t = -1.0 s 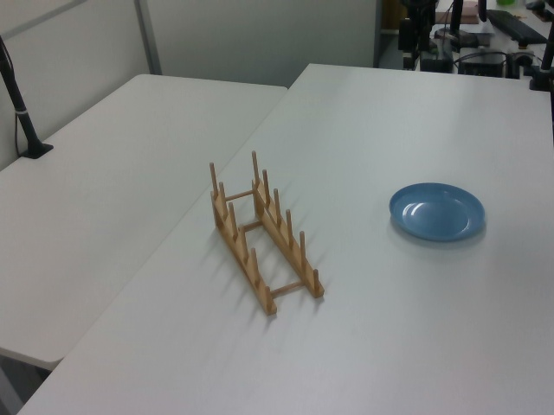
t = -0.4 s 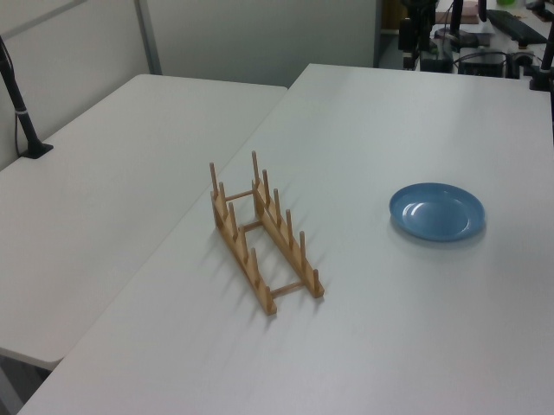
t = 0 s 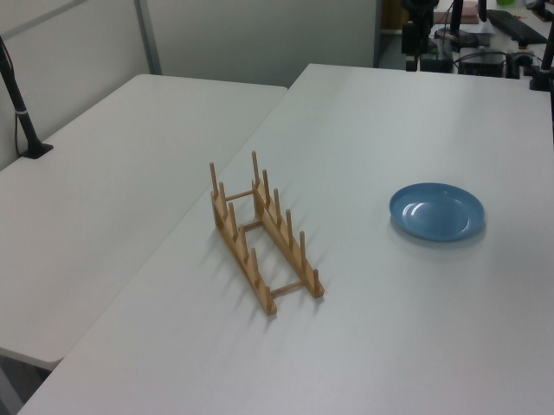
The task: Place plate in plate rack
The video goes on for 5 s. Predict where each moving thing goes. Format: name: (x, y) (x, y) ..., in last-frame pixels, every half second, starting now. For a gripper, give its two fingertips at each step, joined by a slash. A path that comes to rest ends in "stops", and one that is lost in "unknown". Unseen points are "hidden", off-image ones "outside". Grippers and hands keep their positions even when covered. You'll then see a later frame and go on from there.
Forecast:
blue plate: (437, 212) (437, 212) (437, 212) (437, 212) (437, 212) (436, 212) (427, 209) (403, 179) (368, 149) (315, 137) (271, 124)
gripper: (422, 54)/(412, 71) (417, 86)/(420, 104) (416, 138)/(426, 153) (417, 172)/(425, 183) (418, 181)/(425, 190) (418, 187)/(421, 191) (414, 183)/(414, 184) (394, 146)/(394, 147) (368, 110)/(369, 112) (333, 105)/(332, 106) (304, 94)/(303, 95)

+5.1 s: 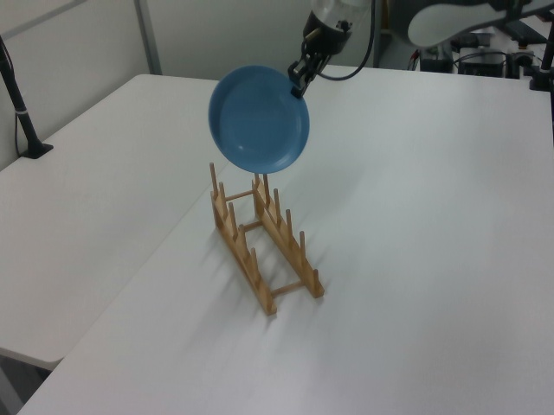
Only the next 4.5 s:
blue plate: (259, 119) (242, 119) (242, 142) (248, 166) (250, 176) (248, 183) stops
gripper: (297, 92)/(296, 93) (283, 96)/(281, 97) (282, 115)/(280, 116) (288, 138)/(286, 140) (289, 147)/(285, 151) (294, 138)/(278, 155) (298, 118)/(270, 140) (328, 97)/(302, 118) (380, 66)/(364, 86) (420, 40)/(402, 54)

